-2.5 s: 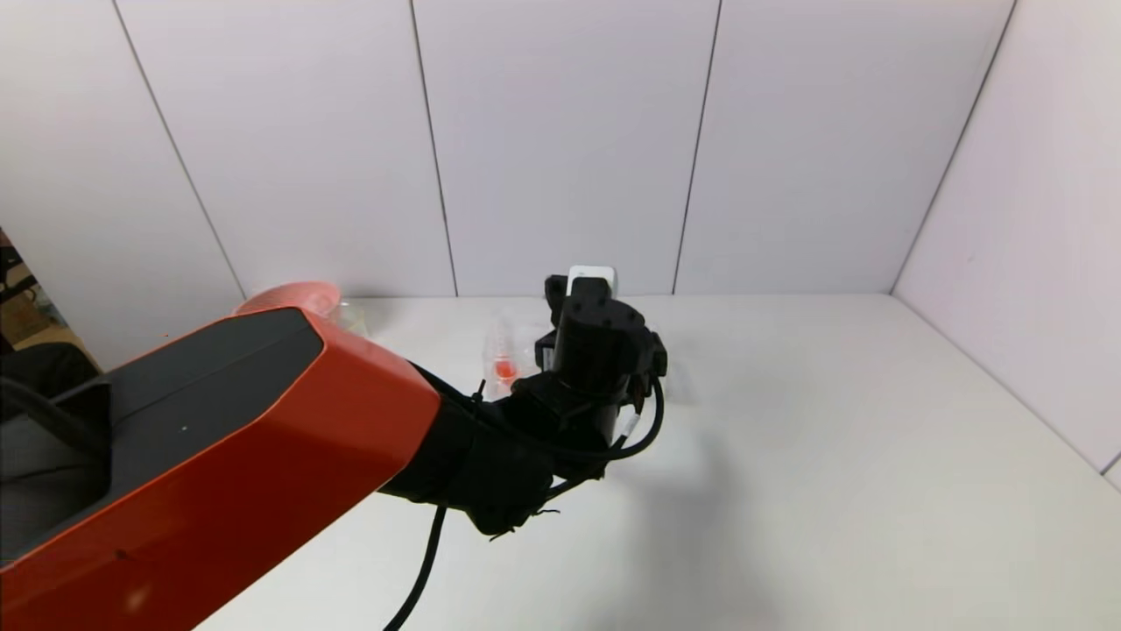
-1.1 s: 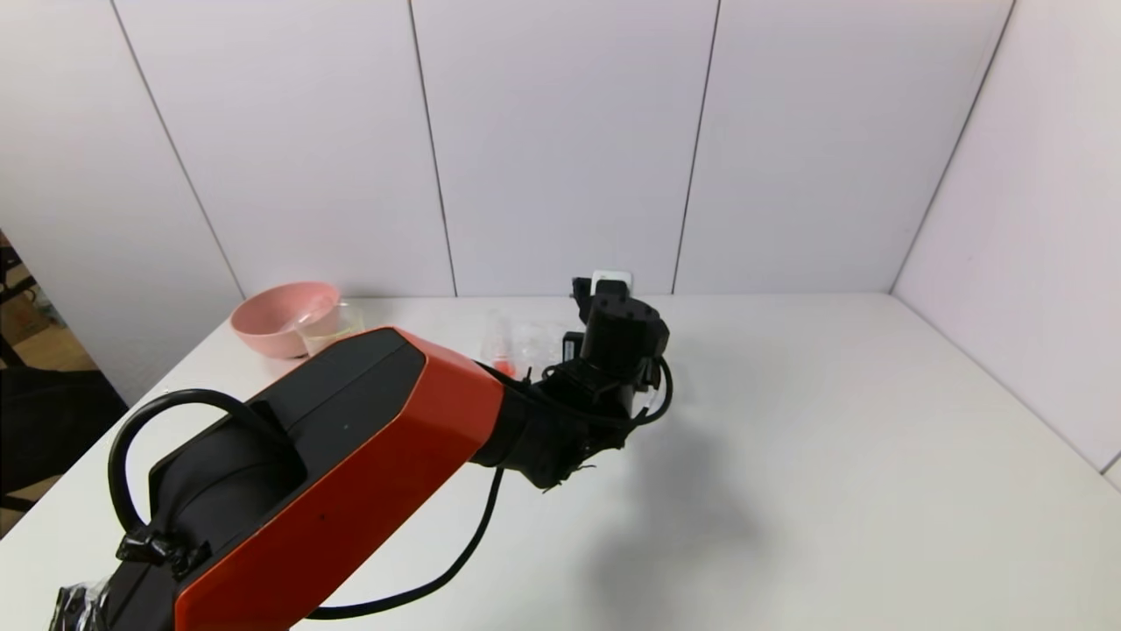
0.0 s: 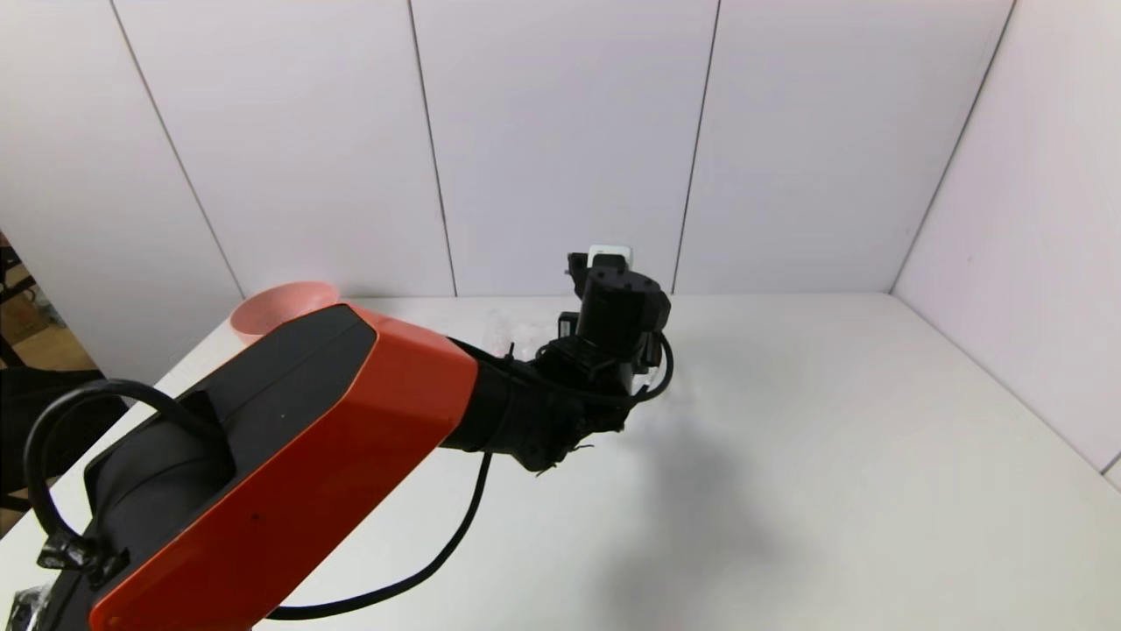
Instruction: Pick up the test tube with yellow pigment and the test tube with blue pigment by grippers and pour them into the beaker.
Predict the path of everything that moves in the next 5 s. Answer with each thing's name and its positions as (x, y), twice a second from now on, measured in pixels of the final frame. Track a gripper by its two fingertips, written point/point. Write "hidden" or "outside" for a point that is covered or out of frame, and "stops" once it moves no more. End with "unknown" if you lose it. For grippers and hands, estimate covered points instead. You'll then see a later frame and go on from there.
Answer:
test tube with blue pigment: hidden hidden hidden hidden hidden (370, 265) (308, 257) (247, 272) (226, 279) (221, 285) (215, 287)
robot's left gripper: (598, 308)/(615, 308) (602, 283)/(620, 284) (596, 249)/(617, 250) (545, 228)/(567, 229) (449, 237)/(472, 239) (356, 251)/(379, 251) (295, 239)/(319, 238) (232, 260)/(256, 259) (216, 269)/(239, 267) (211, 273)/(235, 271) (191, 275)/(215, 272)

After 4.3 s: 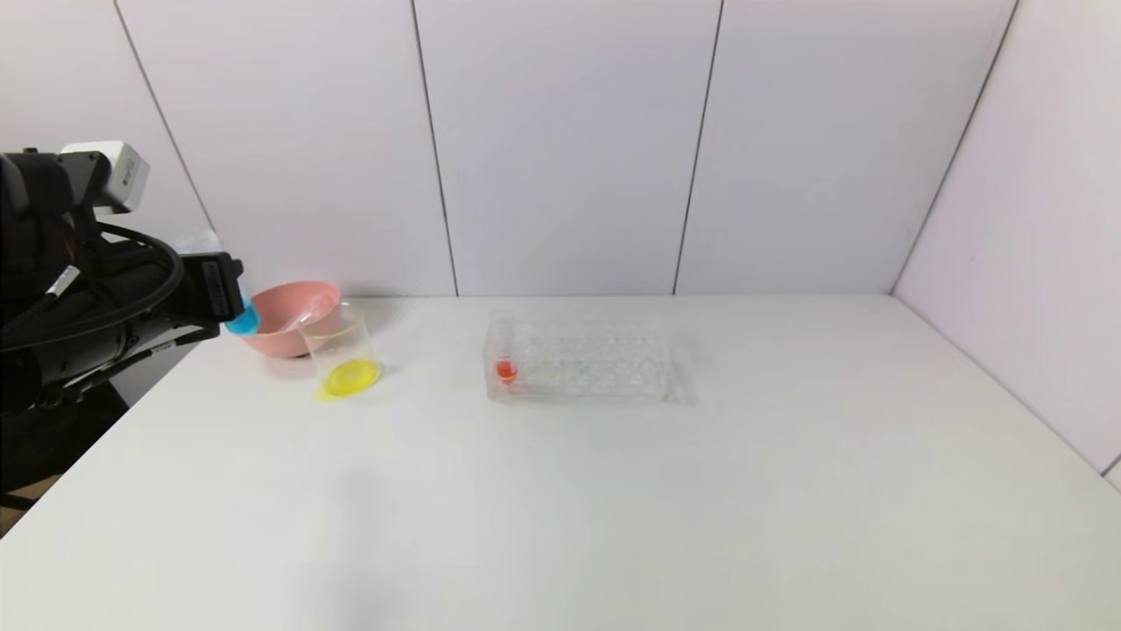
test tube with blue pigment: (221, 282) (220, 287) (208, 286) (228, 259) (228, 258) (228, 249) (251, 255) (270, 264) (275, 269) (276, 276) (279, 278)
robot's left gripper: (209, 269)/(233, 267) (204, 275)/(228, 272) (192, 273)/(215, 271) (220, 250)/(239, 252) (227, 244)/(242, 251) (230, 235)/(241, 248) (256, 242)/(262, 256) (281, 255)/(284, 270) (284, 258)/(286, 273) (285, 264)/(286, 280) (287, 273)/(286, 289)

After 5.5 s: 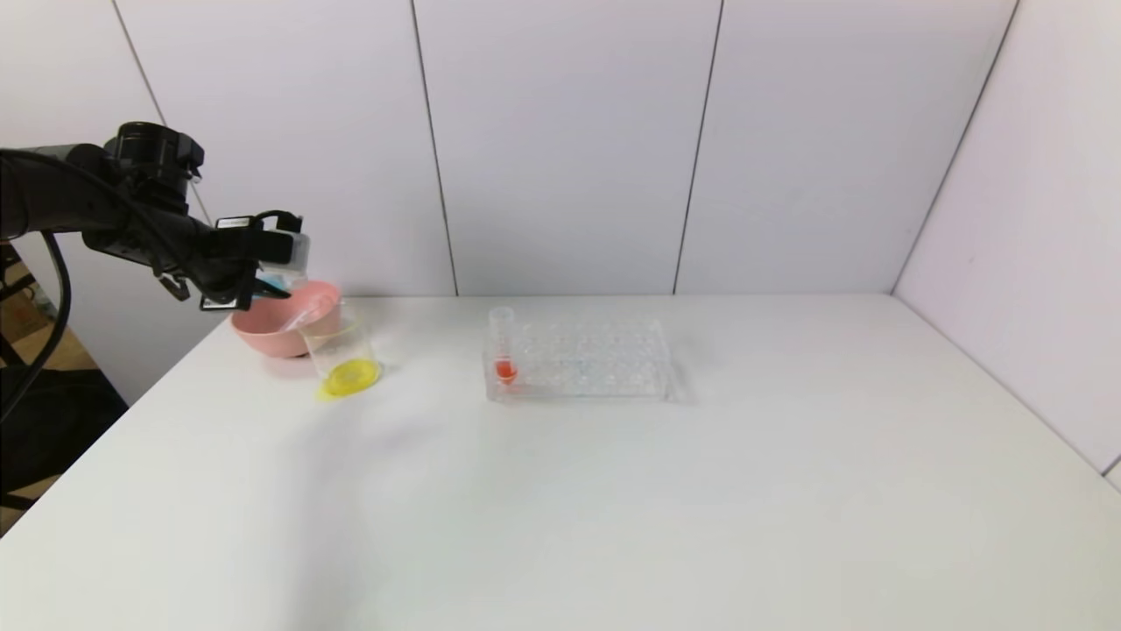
test tube with blue pigment: (282, 279) (284, 277) (284, 280) (287, 283) (285, 285) (280, 288) (277, 293) (275, 295) (283, 296) (292, 301) (300, 305)
robot's left gripper: (288, 274)/(286, 290) (289, 269)/(286, 285) (291, 271)/(287, 287) (289, 275)/(284, 290) (290, 279)/(285, 295) (283, 283)/(278, 298) (277, 292)/(272, 308) stops

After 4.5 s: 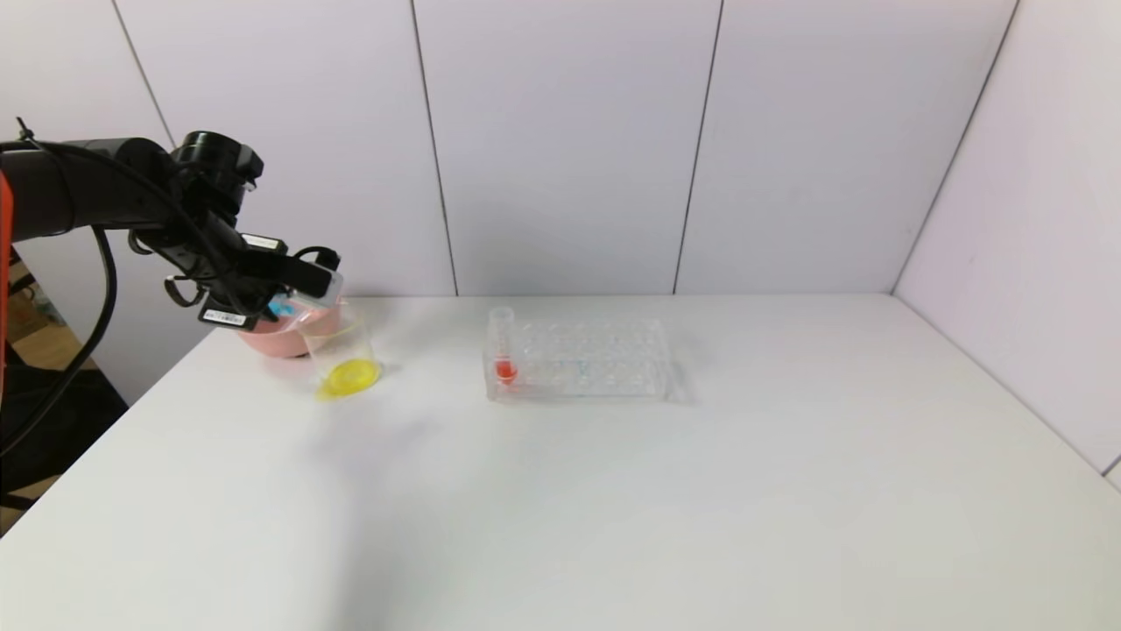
test tube with blue pigment: (292, 301) (301, 305) (303, 305) (300, 303) (299, 303) (297, 300) (294, 298) (268, 255) (181, 189) (190, 198) (214, 209)
robot's left gripper: (283, 297)/(277, 312) (281, 298)/(275, 313) (282, 295)/(275, 310) (280, 294)/(273, 309) (279, 293)/(272, 308) (276, 290)/(268, 305) (276, 290)/(268, 305) (263, 259)/(259, 276) (184, 171)/(201, 186) (182, 175)/(205, 178) (196, 193)/(217, 194)

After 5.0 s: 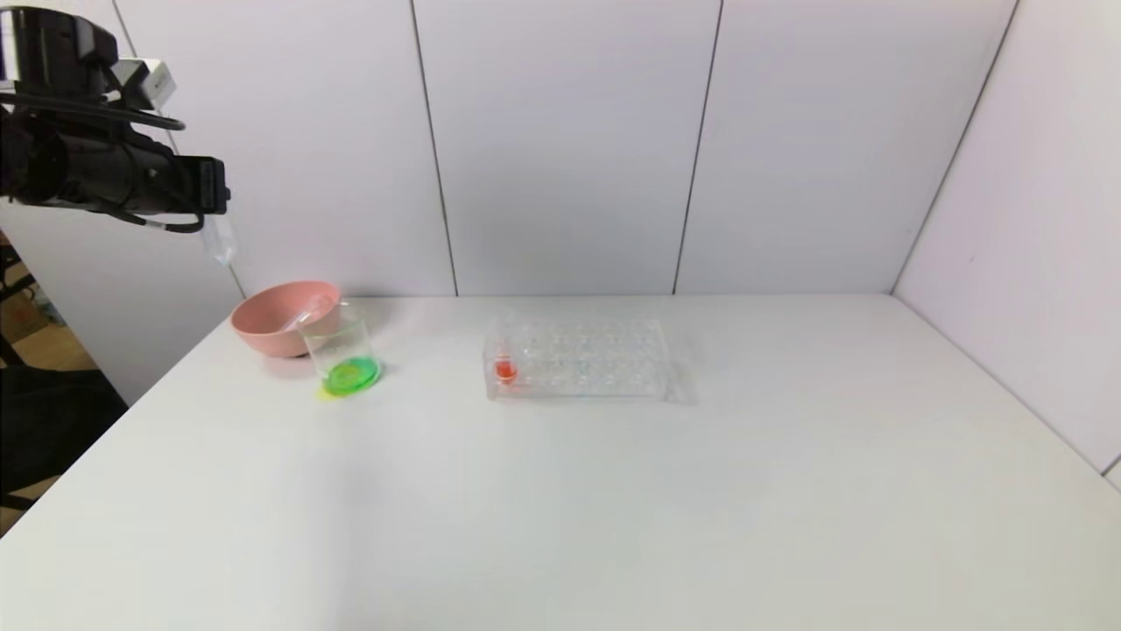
test tube with blue pigment: (214, 209) (245, 226) (270, 249) (280, 299) (282, 317) stops
robot's left gripper: (196, 193)/(217, 194) (232, 214)/(251, 212) (255, 236)/(271, 234) (245, 244)/(276, 240) (209, 233)/(284, 227) (157, 107)/(251, 104) outside outside outside outside outside

